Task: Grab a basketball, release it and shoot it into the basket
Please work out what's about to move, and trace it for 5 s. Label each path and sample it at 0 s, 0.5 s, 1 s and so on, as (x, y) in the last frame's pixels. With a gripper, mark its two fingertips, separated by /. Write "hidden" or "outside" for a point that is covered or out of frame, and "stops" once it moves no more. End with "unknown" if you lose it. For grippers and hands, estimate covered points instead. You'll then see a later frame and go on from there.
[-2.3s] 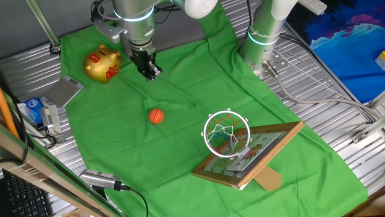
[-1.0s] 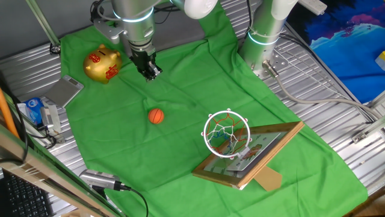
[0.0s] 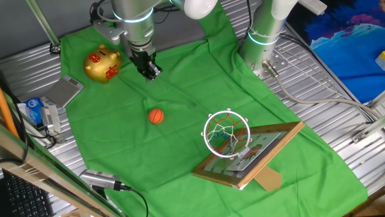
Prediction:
gripper: (149, 81)/(149, 81) (149, 81)/(149, 81) (146, 81)/(146, 81) (133, 83)/(133, 83) (124, 89)/(124, 89) (125, 89)/(125, 89) (125, 89)/(125, 89) (125, 89)/(125, 89) (125, 89)/(125, 89) (126, 95)/(126, 95) (140, 102)/(139, 102)

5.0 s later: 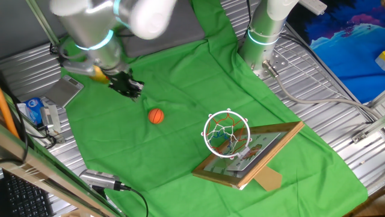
small orange basketball: (156, 116) (156, 116) (156, 116) (156, 116) (156, 116) (157, 116) (157, 116) (154, 112) (150, 104) (151, 99) (151, 98)
gripper: (137, 100)/(137, 100) (147, 105)/(143, 105) (160, 110)/(146, 109) (164, 113)/(145, 110) (166, 116)/(147, 112) (166, 117)/(147, 113) (162, 117)/(151, 114) (158, 111)/(147, 108) (155, 103)/(143, 100) (155, 98)/(144, 96) (155, 98)/(144, 95)

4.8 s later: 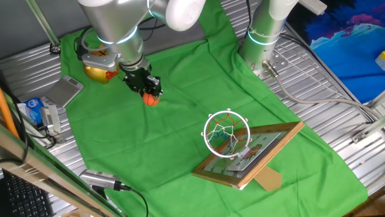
small orange basketball: (151, 98) (151, 98) (151, 98) (151, 98) (152, 98) (152, 98) (154, 96) (164, 93) (177, 94) (181, 98) (182, 99)
gripper: (155, 98)/(144, 95) (156, 97)/(144, 95) (155, 97)/(144, 96) (155, 97)/(144, 96) (156, 97)/(144, 96) (156, 97)/(144, 96) (156, 96)/(145, 95) (165, 90)/(153, 90) (181, 92)/(169, 91) (188, 98)/(176, 96) (187, 99)/(175, 97)

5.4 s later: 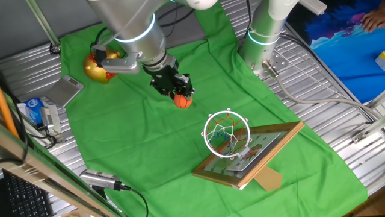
small orange basketball: (183, 99) (183, 99) (183, 100) (197, 102) (211, 105) (223, 115) (226, 125) (225, 128) (209, 131) (182, 103) (153, 55)
gripper: (188, 98)/(175, 98) (188, 98)/(175, 98) (188, 98)/(175, 98) (200, 96)/(187, 97) (218, 103)/(205, 101) (230, 116)/(216, 113) (233, 126)/(219, 122) (230, 126)/(217, 123) (231, 127)/(216, 123) (235, 127)/(211, 122) (235, 127)/(211, 121)

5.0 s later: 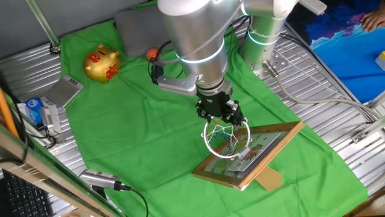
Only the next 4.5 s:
gripper: (235, 127)/(211, 121) (235, 127)/(211, 121) (235, 127)/(211, 121) (234, 116)/(210, 111) (224, 111)/(214, 109) (208, 105)/(208, 105) (191, 101)/(191, 101) (187, 98)/(187, 98) stops

